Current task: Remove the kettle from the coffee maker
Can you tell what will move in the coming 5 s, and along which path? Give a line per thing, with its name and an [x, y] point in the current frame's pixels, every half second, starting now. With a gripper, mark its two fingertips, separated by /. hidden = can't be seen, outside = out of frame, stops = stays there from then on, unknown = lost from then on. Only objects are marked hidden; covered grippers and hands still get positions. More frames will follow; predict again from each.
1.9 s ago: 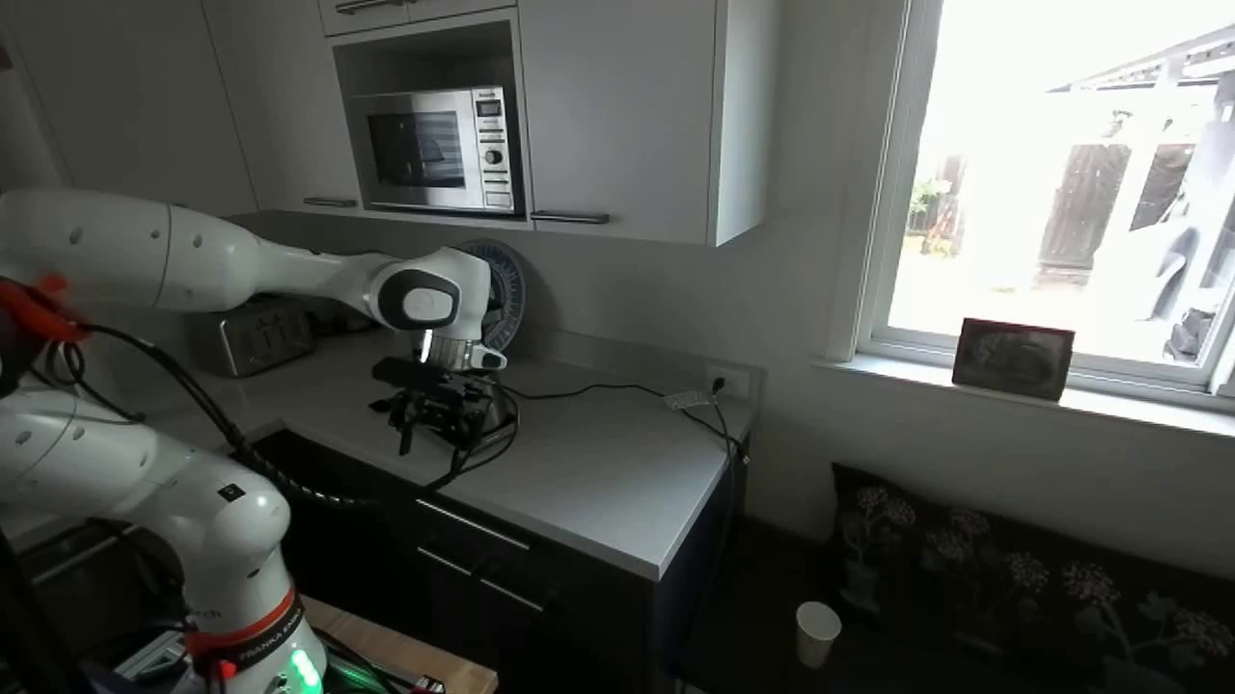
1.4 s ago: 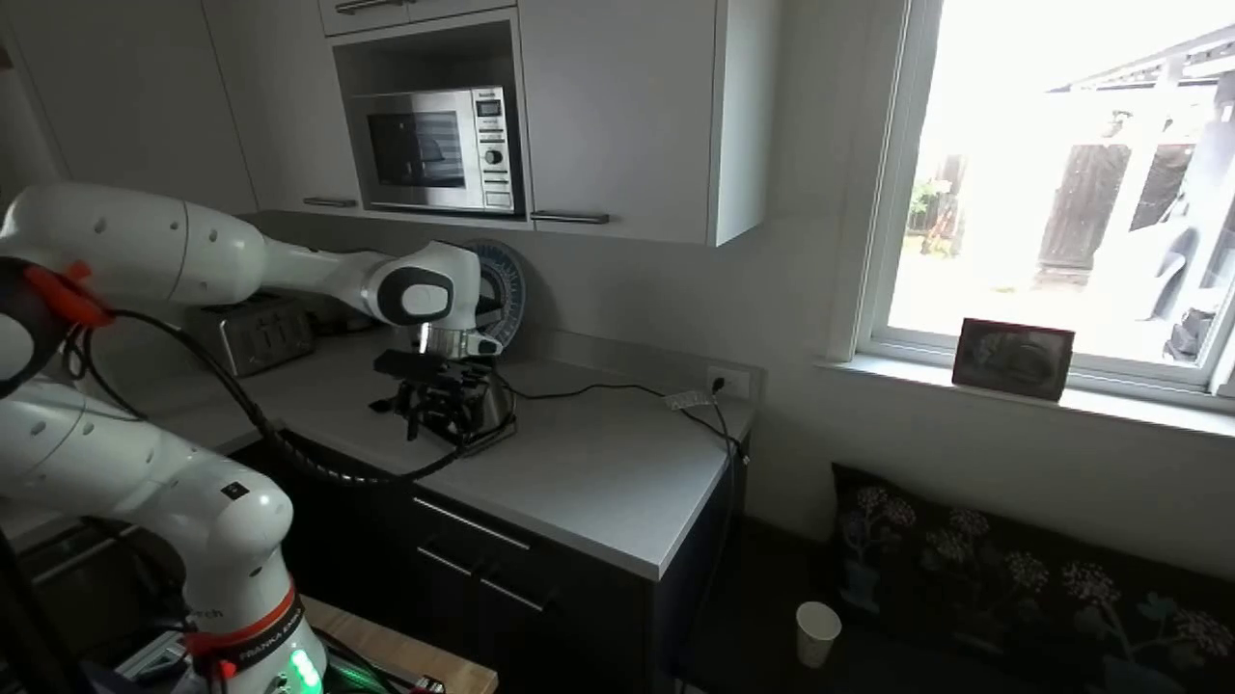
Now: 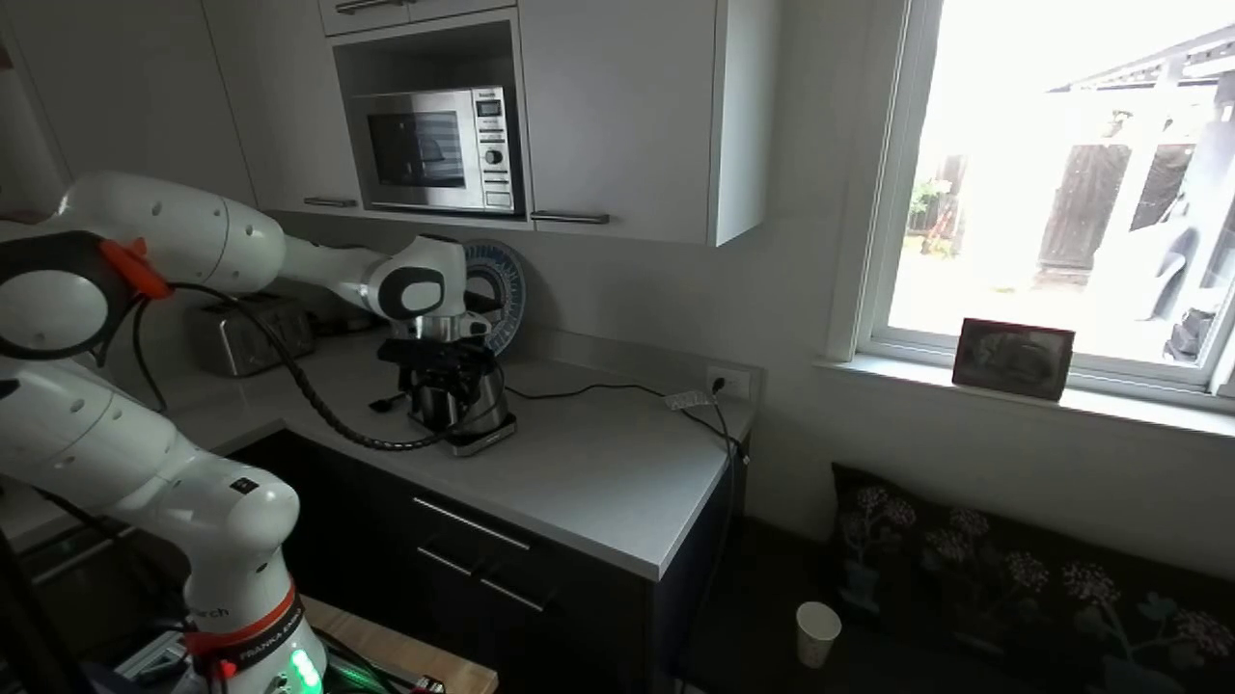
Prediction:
gripper: [463, 421]/[420, 414] [463, 412]/[421, 409] [455, 404]/[414, 400] [456, 400]/[417, 397] [460, 400]/[428, 398] [458, 400]/[440, 399] [466, 397]/[430, 394] [462, 397]/[439, 394] [456, 399]/[453, 399] [467, 396]/[467, 396] [477, 396]/[477, 396]

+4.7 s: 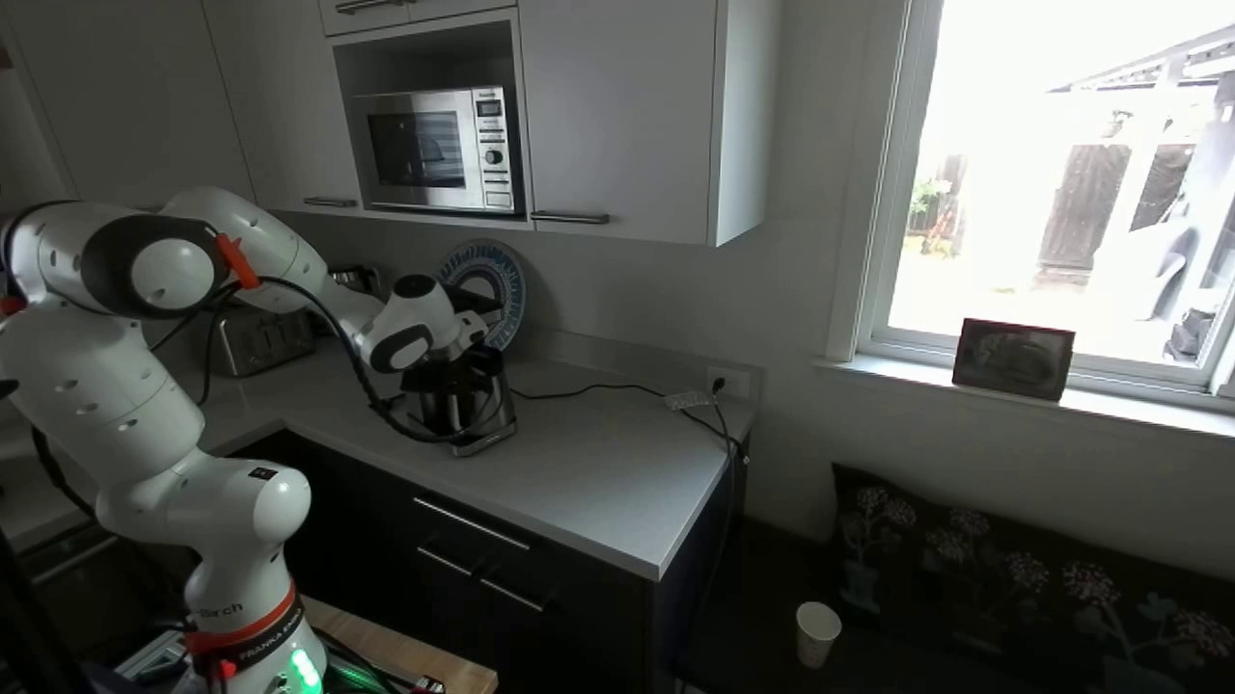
steel kettle: [482, 395] [491, 395] [496, 395] [503, 396] [511, 397] [519, 400] [526, 404] [533, 411] [533, 416] [536, 427] [542, 430]
gripper: [469, 396]/[469, 396] [482, 397]/[482, 397] [490, 398]/[490, 398] [503, 402]/[503, 402] [509, 399]/[509, 399] [517, 402]/[517, 402] [526, 398]/[526, 398] [533, 397]/[533, 397] [536, 405]/[536, 405] [543, 427]/[543, 427] [549, 435]/[541, 435]

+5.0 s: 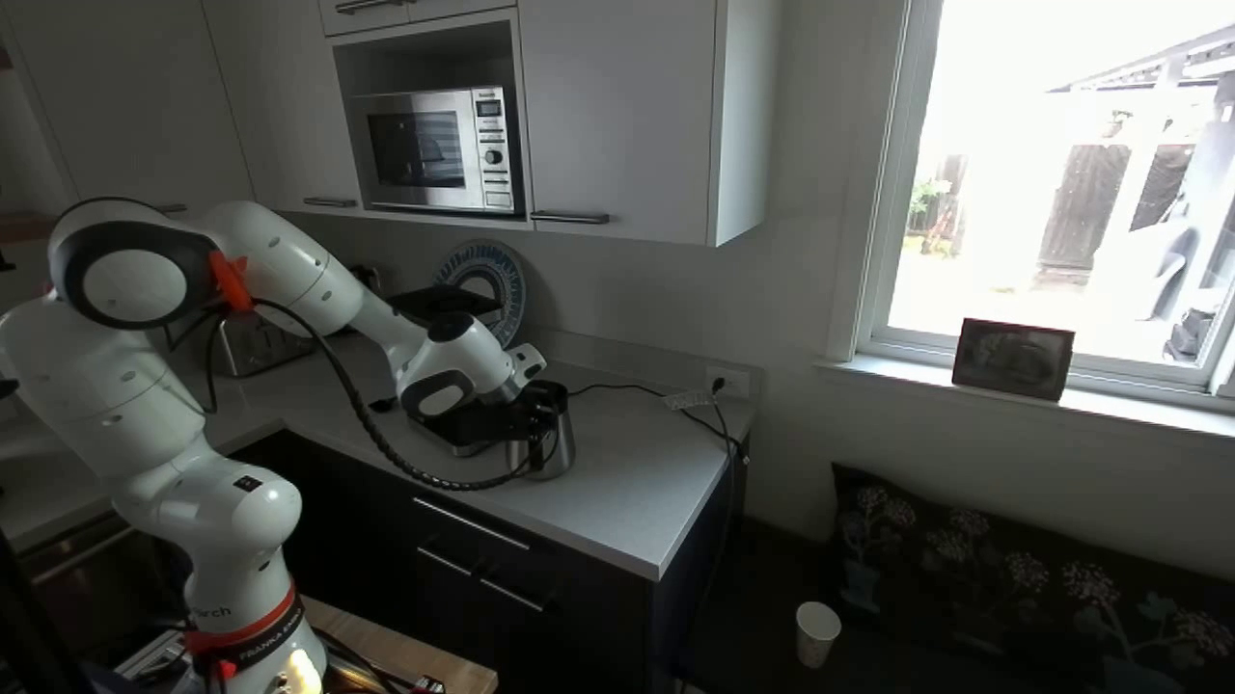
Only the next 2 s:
gripper: [549, 435]/[541, 435] [565, 435]/[535, 436] [550, 437]/[509, 437] [529, 412]/[486, 417] [514, 382]/[472, 388]

